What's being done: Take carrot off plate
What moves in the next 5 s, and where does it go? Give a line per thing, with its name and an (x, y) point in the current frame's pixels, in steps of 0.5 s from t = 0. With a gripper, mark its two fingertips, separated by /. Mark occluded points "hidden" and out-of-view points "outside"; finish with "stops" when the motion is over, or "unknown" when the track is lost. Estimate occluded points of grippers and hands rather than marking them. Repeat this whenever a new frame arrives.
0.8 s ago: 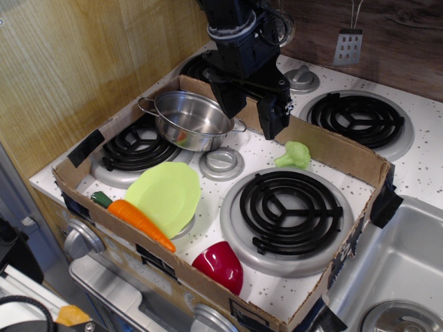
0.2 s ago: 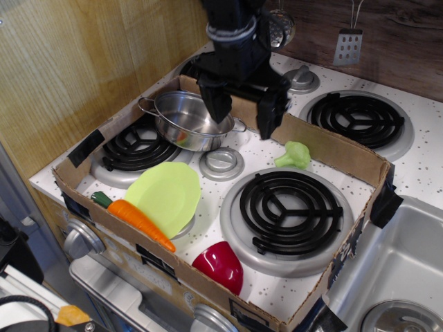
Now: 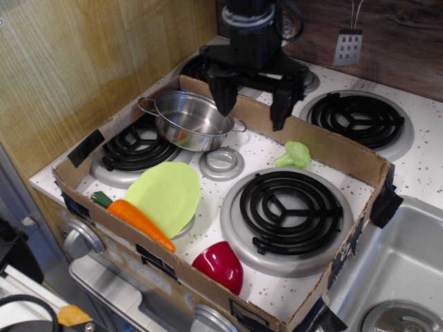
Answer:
orange toy carrot: (134, 219) (134, 219) (134, 219) (134, 219) (134, 219) (134, 211) (135, 202) (135, 192) (134, 182) (148, 138) (204, 103)
black robot gripper: (225, 115)/(278, 129) (183, 119)/(242, 118) (145, 146)/(204, 134) (130, 182)/(184, 162) (114, 209)/(165, 184) (118, 217)/(165, 191) (122, 219)/(164, 195) (128, 213)/(164, 193) (133, 207)/(163, 191) (151, 164)/(179, 150) (208, 130)/(238, 117)

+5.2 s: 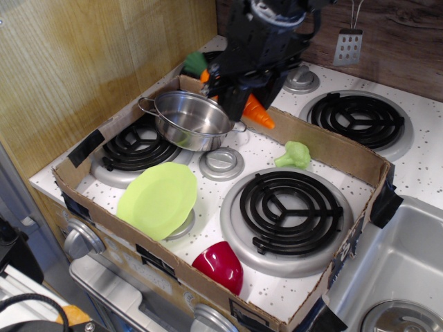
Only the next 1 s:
orange toy carrot: (230, 92) (261, 110) (267, 133)
black robot gripper: (234, 120)/(264, 108) (263, 136)/(293, 126) (264, 156)/(295, 150)

